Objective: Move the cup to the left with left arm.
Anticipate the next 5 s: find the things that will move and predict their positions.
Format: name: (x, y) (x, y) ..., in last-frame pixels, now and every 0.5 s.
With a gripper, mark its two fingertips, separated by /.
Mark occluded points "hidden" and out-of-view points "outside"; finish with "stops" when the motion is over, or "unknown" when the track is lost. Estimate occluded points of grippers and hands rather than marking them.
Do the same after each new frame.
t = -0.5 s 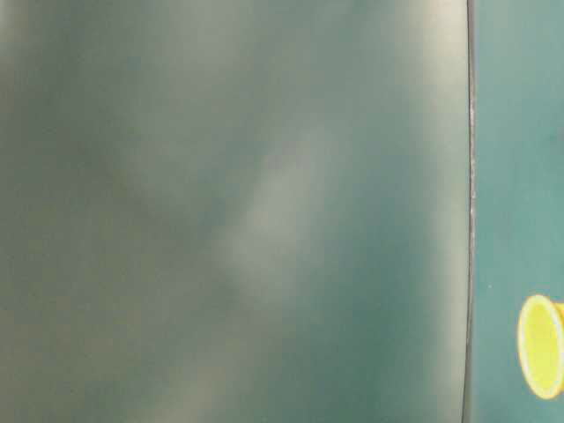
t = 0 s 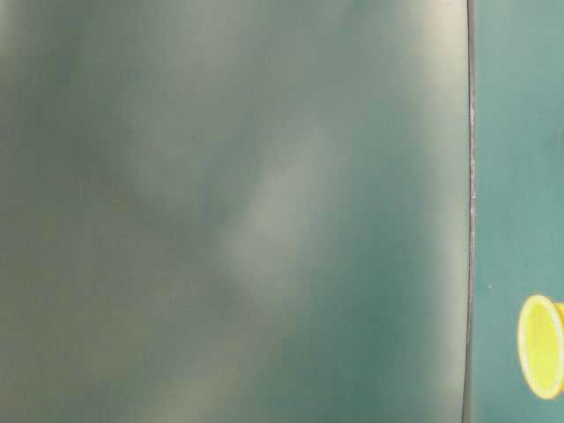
yellow cup: (548, 347) (548, 347) (548, 347) (548, 347) (548, 347) (547, 335) (547, 315) (546, 307) (536, 342) (526, 397) hidden
black robot gripper: outside outside outside outside (543, 398)/(562, 421) (552, 355)/(562, 392) (553, 311)/(562, 348) (553, 299)/(562, 334) (538, 333)/(562, 367) outside outside

